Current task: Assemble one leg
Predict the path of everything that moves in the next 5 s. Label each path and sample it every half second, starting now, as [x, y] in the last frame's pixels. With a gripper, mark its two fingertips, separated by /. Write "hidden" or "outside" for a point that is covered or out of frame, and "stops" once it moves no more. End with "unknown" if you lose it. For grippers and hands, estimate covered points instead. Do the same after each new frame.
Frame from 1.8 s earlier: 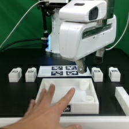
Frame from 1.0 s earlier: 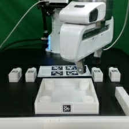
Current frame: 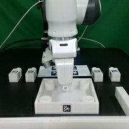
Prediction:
white square tabletop: [67, 95] [67, 96] [67, 96] [70, 97] [84, 101] [91, 104] [92, 104] stops
robot gripper: [66, 91]/[66, 78] [65, 88]/[65, 81] [64, 86]/[64, 83] [67, 87]/[66, 84] [78, 90]/[78, 88] [85, 93]/[84, 90] [86, 96]/[85, 88] [86, 98]/[84, 85] [88, 94]/[87, 82] [98, 76]/[108, 67] [106, 69]/[127, 65]

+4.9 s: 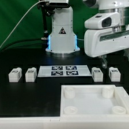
white table leg with tags: [114, 74] [114, 74] [114, 74] [114, 74] [114, 74] [115, 74] [115, 74] [116, 73] [117, 67] [118, 54] [117, 51]
robot gripper: [106, 68]/[127, 65] [106, 70]/[127, 66] [107, 71]/[127, 68] [106, 72]/[126, 70] [106, 76]/[126, 74] [108, 77]/[124, 75] [111, 77]/[121, 76] [112, 75]/[122, 74] [113, 68]/[124, 67] [114, 52]/[127, 50] [111, 45]/[126, 42]

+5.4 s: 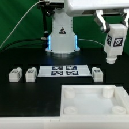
white table leg with tags: [115, 43] [115, 44] [115, 69] [120, 84] [121, 94] [121, 98] [119, 97] stops
robot gripper: [108, 32]/[125, 29] [107, 33]/[124, 30] [107, 59]/[125, 55] [112, 74]/[128, 70] [113, 84]/[128, 80] [112, 88]/[128, 84] [106, 89]/[128, 83] [106, 89]/[128, 83] [110, 90]/[128, 83] [113, 91]/[128, 84] [112, 92]/[128, 87]

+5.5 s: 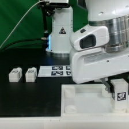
white table leg with tags: [119, 97] [120, 97] [121, 98] stops
robot gripper: [112, 93]/[128, 89] [113, 90]/[126, 92] [113, 88]/[125, 95] [110, 88]/[128, 97] [108, 92]/[128, 93] [106, 97]/[128, 90] [111, 94]/[128, 95] [113, 92]/[128, 98] [114, 90]/[128, 101] [108, 92]/[128, 98] [107, 95]/[128, 93]

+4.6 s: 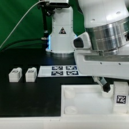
white square tabletop: [93, 104] [93, 104] [93, 104] [93, 104] [92, 104] [92, 104] [92, 104] [93, 104] [92, 104] [92, 102] [90, 102]
white table leg with tags: [121, 99] [121, 99] [120, 99] [122, 99] [121, 99] [120, 99] [121, 99] [121, 100] [121, 100] [120, 100] [117, 100]
robot gripper: [107, 92]/[128, 97] [107, 96]/[128, 92] [112, 93]/[128, 95] [117, 91]/[126, 99] [115, 90]/[127, 99] [111, 90]/[128, 97] [111, 91]/[128, 97] [114, 90]/[128, 97] [116, 91]/[127, 99] [117, 92]/[125, 100] [118, 91]/[123, 103]

